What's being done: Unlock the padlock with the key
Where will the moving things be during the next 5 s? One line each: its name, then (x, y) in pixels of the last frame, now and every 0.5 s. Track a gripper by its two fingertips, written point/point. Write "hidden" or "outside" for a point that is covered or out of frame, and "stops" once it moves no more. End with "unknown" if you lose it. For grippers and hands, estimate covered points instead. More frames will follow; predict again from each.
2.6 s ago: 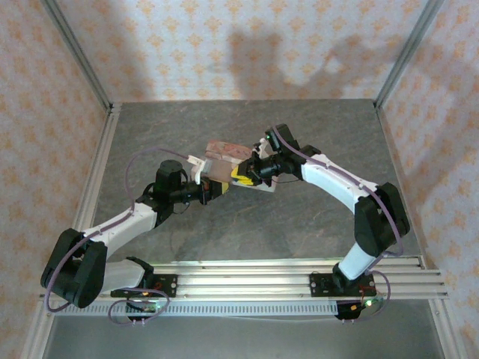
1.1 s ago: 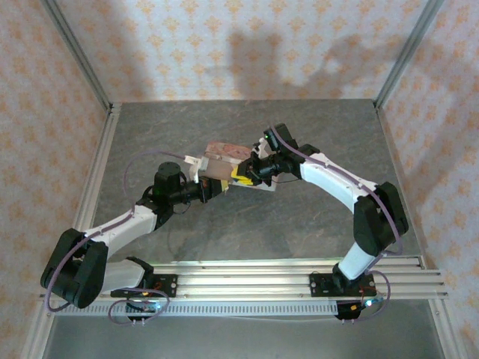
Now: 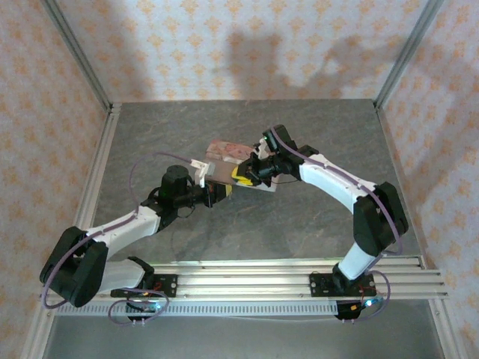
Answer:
pink illustrated box: (242, 165) (243, 165) (243, 165) (243, 165) (243, 164) (242, 164) (246, 162) (250, 160) stops
robot's left gripper: (230, 188)/(230, 188) (228, 187)/(228, 187) (228, 184)/(228, 184) (229, 187)/(230, 187) (228, 184)/(228, 184) (229, 184)/(229, 184) (225, 184)/(225, 184) (215, 200)/(215, 200) (211, 193)/(211, 193) (221, 187)/(221, 188) (218, 182)/(218, 183)
robot's right gripper: (235, 178)/(237, 180) (236, 181)/(238, 182) (237, 181)/(239, 183) (236, 177)/(238, 179) (235, 176)/(237, 178) (235, 176)/(237, 178) (236, 176)/(238, 178) (243, 185)/(246, 186) (241, 180)/(259, 187) (231, 168)/(239, 176) (221, 173)/(227, 179)

